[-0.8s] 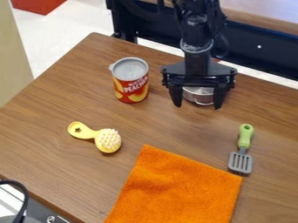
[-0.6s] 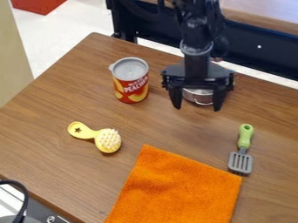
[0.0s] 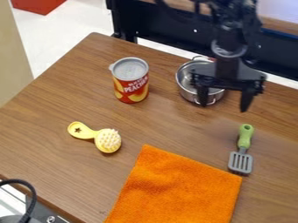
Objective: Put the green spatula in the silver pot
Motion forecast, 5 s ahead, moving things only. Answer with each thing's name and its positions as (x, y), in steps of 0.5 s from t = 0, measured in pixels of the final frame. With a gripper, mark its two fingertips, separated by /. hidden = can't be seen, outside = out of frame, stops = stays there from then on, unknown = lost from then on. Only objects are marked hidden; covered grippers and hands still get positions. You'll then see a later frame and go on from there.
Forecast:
green-handled spatula: (242, 150) (242, 150) (242, 150) (242, 150) (232, 128) (219, 102) (202, 78) (206, 68) (203, 76) (201, 82) (201, 82)
black robot gripper: (203, 106)/(243, 111) (216, 121)/(254, 129) (222, 130)/(259, 137) (230, 139)/(254, 143) (221, 119)/(239, 121) (207, 91)/(225, 92) (188, 67)/(206, 66) (191, 58)/(208, 56) (184, 63)/(209, 58) (178, 63)/(208, 56) (179, 71)/(213, 67)

